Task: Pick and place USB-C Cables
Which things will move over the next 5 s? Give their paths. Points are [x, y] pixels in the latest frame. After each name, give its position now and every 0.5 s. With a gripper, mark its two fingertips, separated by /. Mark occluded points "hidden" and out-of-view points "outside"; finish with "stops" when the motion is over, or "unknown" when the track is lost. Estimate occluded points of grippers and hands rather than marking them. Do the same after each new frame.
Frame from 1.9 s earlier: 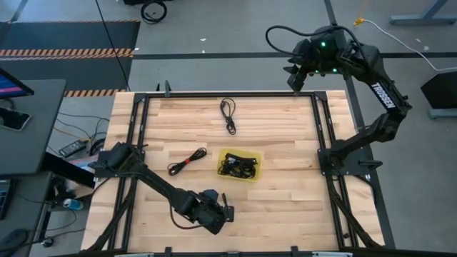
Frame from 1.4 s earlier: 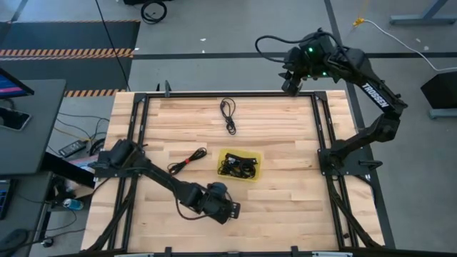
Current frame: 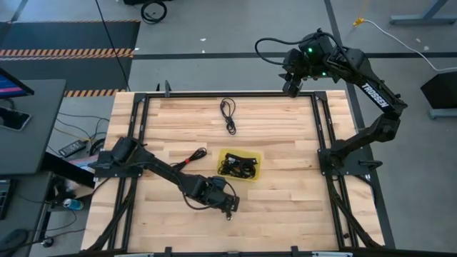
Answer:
small black cable bundle: [226, 206] [226, 206] [225, 206] [233, 195] [238, 176] [236, 155] [237, 153] [238, 157] [237, 158] stops
robot's left gripper: [221, 202]/[230, 205] [224, 206]/[232, 208] [224, 206]/[227, 207] [240, 208]/[240, 208] [223, 156]/[223, 156] [231, 151]/[231, 152] [227, 163]/[227, 163] [241, 159]/[241, 159] [240, 153]/[240, 153] [232, 155]/[232, 156] [233, 153]/[232, 156]

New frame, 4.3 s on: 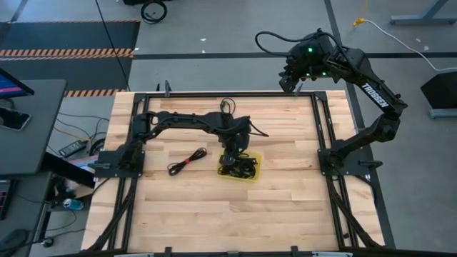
black cable with red tie: [187, 161] [187, 161] [187, 161] [187, 161] [187, 161] [187, 161] [187, 161] [188, 161] [191, 160] [202, 149] [221, 137]
robot's left gripper: [236, 154]/[236, 155] [232, 155]/[231, 156] [238, 147]/[237, 153] [223, 134]/[224, 141] [187, 141]/[191, 147] [178, 151]/[183, 154] [188, 155]/[191, 160] [184, 157]/[188, 164] [182, 159]/[187, 166] [198, 157]/[199, 158] [219, 127]/[219, 129]
robot's right gripper: [279, 75]/[284, 69] [279, 75]/[284, 69] [279, 75]/[284, 69] [284, 72]/[290, 66] [290, 69]/[295, 63] [287, 66]/[292, 61] stops

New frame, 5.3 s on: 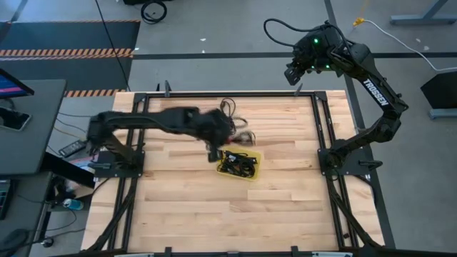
black cable with red tie: [230, 140] [235, 148] [240, 157] [239, 165] stops
robot's left gripper: [228, 139]/[228, 141] [228, 164]/[228, 166] [239, 156]/[239, 158] [236, 164]/[236, 165] [234, 165]/[234, 167] [236, 155]/[237, 166] [212, 123]/[217, 135] [181, 129]/[190, 139] [163, 134]/[171, 143] stops
robot's right gripper: [287, 66]/[292, 61] [287, 67]/[292, 61] [287, 66]/[292, 61] [287, 67]/[293, 61] [287, 67]/[293, 61] [287, 67]/[293, 61] [285, 75]/[290, 69] [252, 102]/[255, 99] [230, 120]/[234, 115] [230, 133]/[236, 127] [226, 133]/[232, 127]

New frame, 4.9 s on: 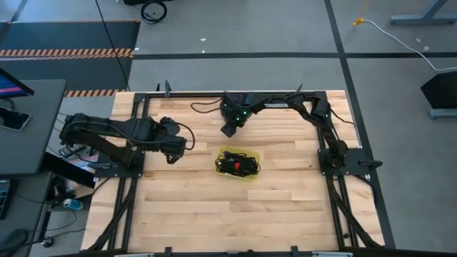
black cable with red tie: [238, 166] [238, 166] [238, 166] [238, 166] [237, 167] [237, 167] [237, 167] [237, 167] [237, 167] [237, 168] [234, 176]
loosely looped black cable: [228, 116] [223, 117] [231, 123] [237, 132] [237, 145] [238, 156] [239, 156] [239, 157] [239, 157] [239, 158] [237, 165]
robot's left gripper: [164, 134]/[172, 143] [164, 134]/[172, 143] [164, 134]/[172, 143] [165, 133]/[173, 142] [166, 133]/[174, 142] [166, 134]/[174, 142] [170, 134]/[178, 143] [203, 131]/[210, 141] [230, 152]/[230, 153] [235, 160]/[235, 161] [232, 167]/[232, 167]
robot's right gripper: [227, 134]/[234, 128] [230, 131]/[231, 130] [244, 122]/[244, 122] [257, 154]/[257, 153] [261, 164]/[261, 163] [259, 166]/[259, 163] [261, 163]/[262, 157] [259, 133]/[262, 127] [270, 113]/[272, 107] [265, 117]/[268, 111] [266, 119]/[269, 112]

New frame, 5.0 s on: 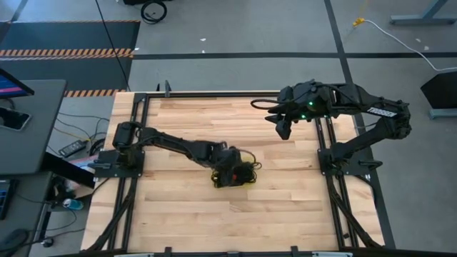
robot's left gripper: [232, 167]/[232, 167] [228, 165]/[228, 165] [232, 159]/[232, 162] [230, 149]/[231, 158] [229, 150]/[229, 158] [229, 151]/[229, 157] [230, 155]/[230, 156] [226, 165]/[226, 166] [225, 165]/[225, 166] [230, 165]/[230, 167] [229, 161]/[230, 168]
robot's right gripper: [266, 119]/[269, 112] [266, 119]/[269, 113] [266, 120]/[269, 113] [266, 120]/[269, 113] [263, 118]/[265, 111] [264, 110]/[265, 102] [270, 102]/[271, 94] stops

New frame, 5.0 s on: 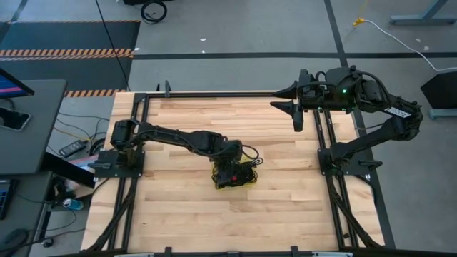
black cable with red tie: [235, 178] [235, 178] [235, 177] [234, 176] [234, 173] [235, 163] stops
loosely looped black cable: [238, 167] [238, 167] [238, 167] [237, 166] [237, 164] [238, 153] stops
yellow plastic container: [234, 173] [234, 173] [234, 173] [234, 172] [234, 169] [234, 158] stops
robot's left gripper: [229, 161]/[230, 168] [229, 150]/[230, 157] [228, 154]/[228, 161] [225, 153]/[225, 160] [226, 153]/[227, 156] [226, 143]/[227, 143] [228, 142]/[228, 142] [228, 142]/[228, 142] [228, 142]/[228, 143] [236, 138]/[236, 139] [216, 121]/[216, 122]

